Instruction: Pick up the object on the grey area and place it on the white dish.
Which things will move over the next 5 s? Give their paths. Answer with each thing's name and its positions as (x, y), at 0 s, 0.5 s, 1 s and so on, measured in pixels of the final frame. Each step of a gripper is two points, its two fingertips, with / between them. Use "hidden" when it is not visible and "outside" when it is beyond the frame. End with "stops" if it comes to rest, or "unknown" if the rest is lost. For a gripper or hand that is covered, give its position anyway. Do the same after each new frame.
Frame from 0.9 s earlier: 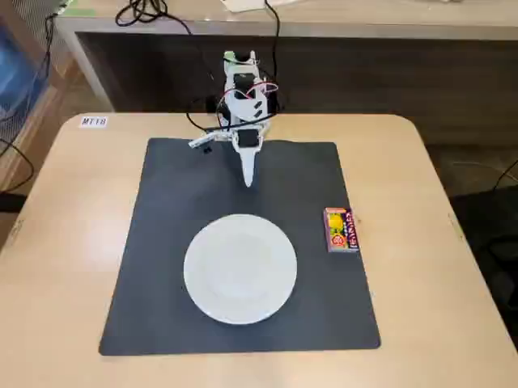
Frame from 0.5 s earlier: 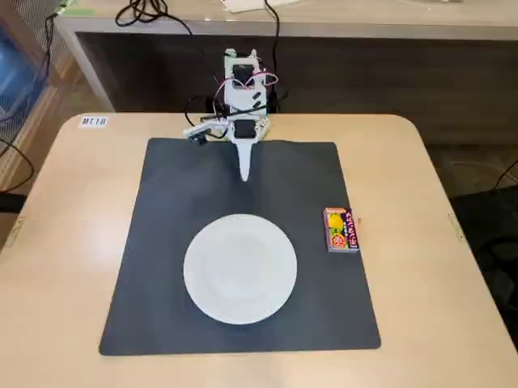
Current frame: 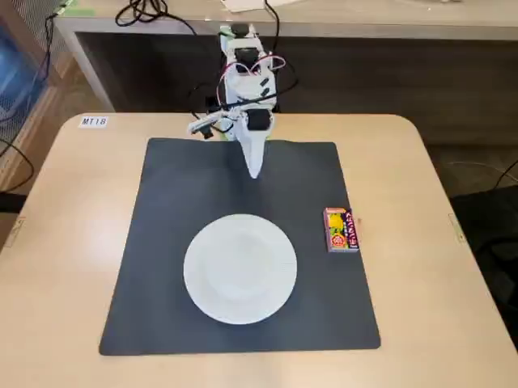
colorful candy box: (341, 230) (341, 230) (341, 230) (341, 230) (341, 230) (341, 230) (341, 230) (342, 230) (340, 232) (320, 242) (276, 252)
gripper: (257, 178)/(257, 178) (307, 211)/(307, 211) (335, 219)/(335, 219) (341, 221)/(369, 217) (326, 215)/(361, 213) (320, 219)/(355, 219) (325, 229)/(358, 228) (326, 236)/(356, 235) (326, 237)/(346, 237) (315, 245)/(337, 247) (262, 255)/(282, 263)

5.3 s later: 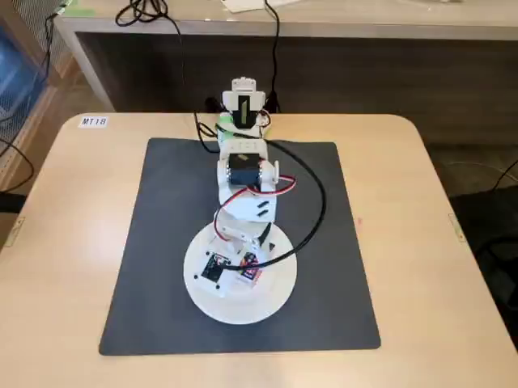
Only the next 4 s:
gripper: (242, 257)/(259, 266) (233, 256)/(249, 266) (226, 255)/(254, 278) (222, 212)/(225, 215) (238, 3)/(238, 3) (239, 160)/(239, 160) (240, 185)/(240, 185) stops

